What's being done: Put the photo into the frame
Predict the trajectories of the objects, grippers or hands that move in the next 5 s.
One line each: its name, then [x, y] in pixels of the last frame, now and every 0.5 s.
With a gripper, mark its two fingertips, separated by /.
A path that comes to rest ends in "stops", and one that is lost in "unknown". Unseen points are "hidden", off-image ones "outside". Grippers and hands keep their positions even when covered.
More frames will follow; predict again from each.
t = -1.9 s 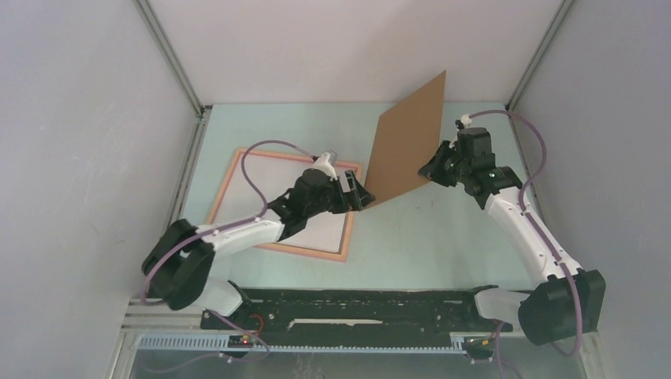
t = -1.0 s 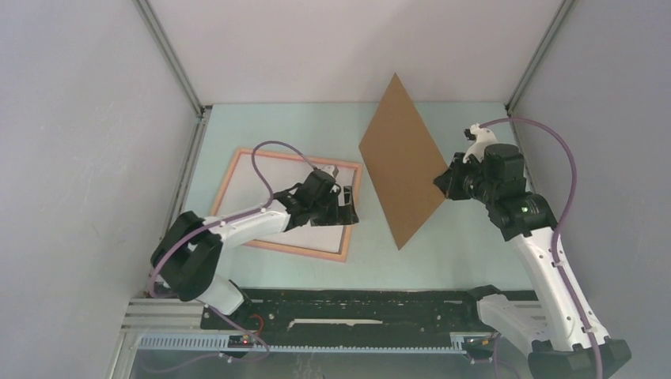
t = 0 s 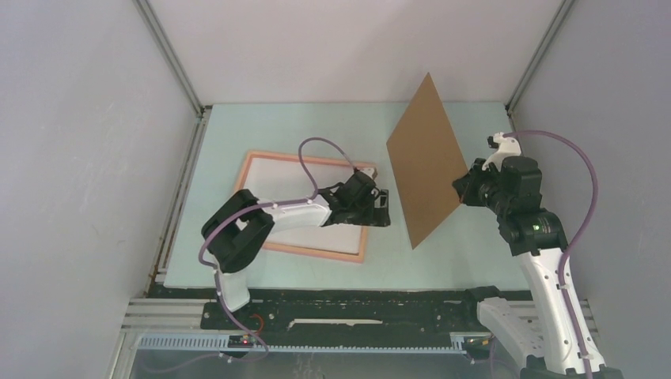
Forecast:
pink wooden picture frame: [303, 203] [316, 207] stops
brown backing board: [428, 160] [435, 157] [417, 146] [357, 155] [353, 181] [349, 187] [345, 192] stops
white photo sheet: [303, 203] [316, 207] stops
robot's left gripper: [365, 221]/[389, 223] [379, 225]/[405, 228] [331, 186]/[354, 185] [317, 198]/[327, 181] [321, 209]/[318, 182] [332, 214]/[329, 193] [334, 209]/[334, 209] [332, 213]/[332, 213] [332, 217]/[332, 217] [332, 215]/[332, 215] [328, 222]/[327, 213]
robot's right gripper: [456, 182]/[456, 182] [465, 174]/[465, 174] [444, 144]/[444, 144] [390, 156]/[390, 156] [374, 203]/[374, 203] [367, 218]/[367, 218] [363, 230]/[363, 221] [360, 271]/[367, 237] [402, 194]/[419, 203] [394, 210]/[396, 220] [388, 204]/[388, 204]

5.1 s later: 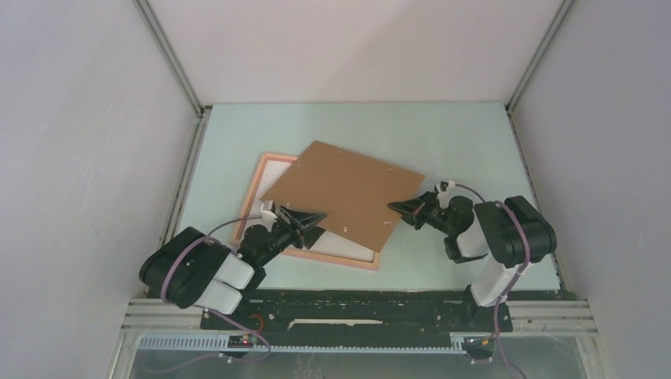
pink wooden picture frame: [317, 207] [317, 207] [317, 207] [317, 207] [317, 207] [323, 206] [337, 208] [345, 211] stops
brown backing board: [344, 192] [337, 199] [330, 205] [323, 205] [316, 204] [321, 203] [336, 207] [345, 211] stops
white photo sheet: [317, 207] [317, 207] [317, 207] [317, 207] [317, 207] [323, 206] [337, 208] hidden hidden hidden hidden
robot's left gripper: [326, 225]/[325, 212] [289, 221]/[304, 209] [230, 208]/[248, 186] [229, 211]/[242, 188] [245, 200]/[252, 178] [251, 198]/[259, 177] [266, 202]/[275, 182] [274, 206]/[285, 186] stops
robot's right gripper: [390, 203]/[390, 203] [394, 202]/[394, 202] [379, 207]/[379, 207] [372, 204]/[372, 204] [364, 202]/[364, 202] [368, 199]/[370, 200] [383, 209]/[397, 212] [403, 205]/[424, 206] [402, 219]/[420, 224] [399, 232]/[417, 235] [399, 234]/[417, 237]

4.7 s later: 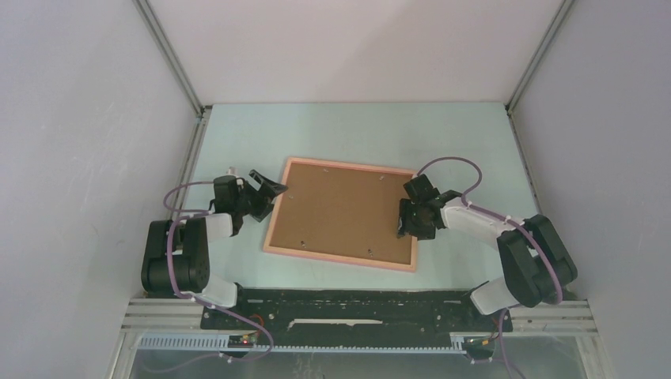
pink wooden picture frame: [347, 211] [347, 211] [347, 211] [347, 211] [347, 210] [347, 211] [348, 211] [351, 194] stops
brown backing board: [347, 211] [347, 211] [347, 211] [347, 211] [347, 210] [347, 211] [348, 211] [351, 194] stops
robot's left gripper: [274, 207]/[286, 188] [274, 207]/[286, 188] [274, 206]/[286, 188] [274, 206]/[286, 188] [275, 206]/[287, 188] [275, 206]/[287, 188] [275, 206]/[287, 187] [278, 200]/[287, 182] [294, 222]/[306, 205] [275, 223]/[294, 208] [282, 217]/[300, 200]
robot's right gripper: [400, 236]/[417, 238] [401, 234]/[416, 236] [405, 234]/[417, 235] [410, 234]/[418, 234] [417, 231]/[417, 231] [400, 228]/[412, 228] [403, 222]/[422, 223] [395, 200]/[414, 201] [397, 157]/[417, 157] [408, 184]/[429, 188] [384, 212]/[403, 217]

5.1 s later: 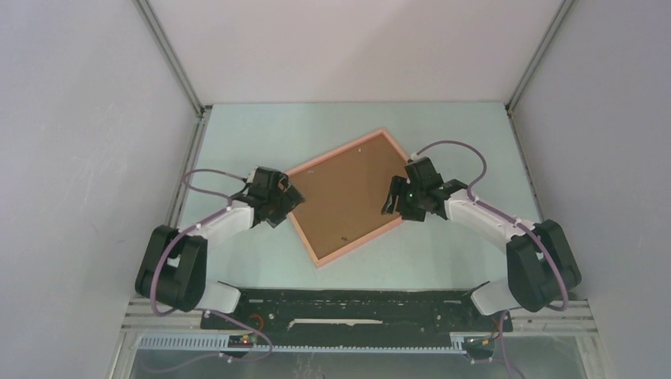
robot's left gripper: [285, 217]/[302, 200] [288, 225]/[303, 205] [289, 222]/[305, 203] [290, 224]/[303, 208] [288, 223]/[301, 207] [291, 219]/[295, 214] [292, 216]/[293, 216] [283, 214]/[300, 206] [279, 208]/[305, 202] [279, 214]/[305, 207] [282, 221]/[307, 213]
robot's right gripper: [384, 212]/[402, 217] [384, 217]/[400, 223] [386, 220]/[399, 226] [388, 221]/[398, 226] [388, 221]/[397, 225] [389, 219]/[396, 223] [389, 219]/[396, 222] [382, 230]/[389, 234] [368, 232]/[387, 232] [399, 205]/[418, 210] [411, 207]/[430, 213]

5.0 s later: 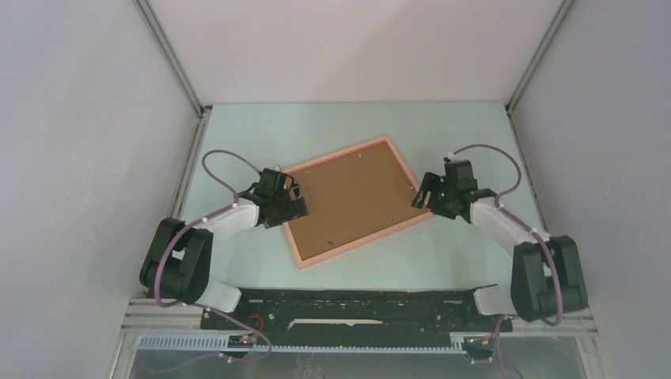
robot's left gripper: [282, 221]/[307, 213] [285, 216]/[309, 207] [277, 205]/[302, 197] [281, 193]/[302, 184] [279, 196]/[298, 187] [283, 192]/[291, 188] [281, 191]/[288, 188] [281, 192]/[285, 189] [271, 201]/[288, 189] [278, 217]/[298, 203] [293, 226]/[314, 215]
robot's right gripper: [413, 205]/[433, 211] [419, 195]/[431, 198] [424, 206]/[428, 207] [424, 206]/[428, 207] [424, 206]/[427, 207] [424, 206]/[427, 207] [424, 205]/[427, 207] [423, 205]/[426, 207] [422, 205]/[426, 207] [424, 202]/[439, 208] [408, 219]/[424, 228]

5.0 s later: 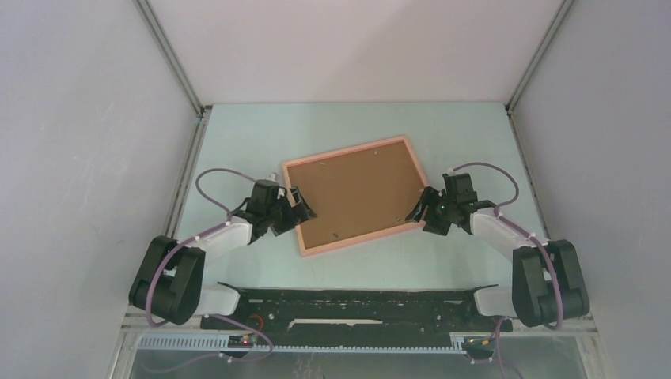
pink wooden picture frame: [358, 193] [365, 184] [364, 184] [364, 184] [363, 183] [370, 193] [385, 201] stops
brown backing board: [358, 193] [365, 184] [364, 184] [364, 184] [363, 183] [370, 193] [385, 201] stops
robot's left gripper: [294, 226]/[315, 215] [343, 258]/[366, 254] [329, 227]/[355, 224] [277, 166]/[300, 153] [298, 172]/[316, 159] [304, 202]/[319, 189] [323, 227]/[340, 218] [318, 226]/[340, 218] [309, 219]/[330, 211] stops
robot's right gripper: [408, 219]/[423, 228] [402, 199]/[418, 205] [408, 198]/[423, 204] [402, 202]/[415, 209] [400, 202]/[412, 209] [408, 199]/[422, 205] [421, 184]/[437, 192] [417, 165]/[433, 171] [420, 172]/[436, 177] [427, 176]/[433, 178] [428, 177]/[434, 178]

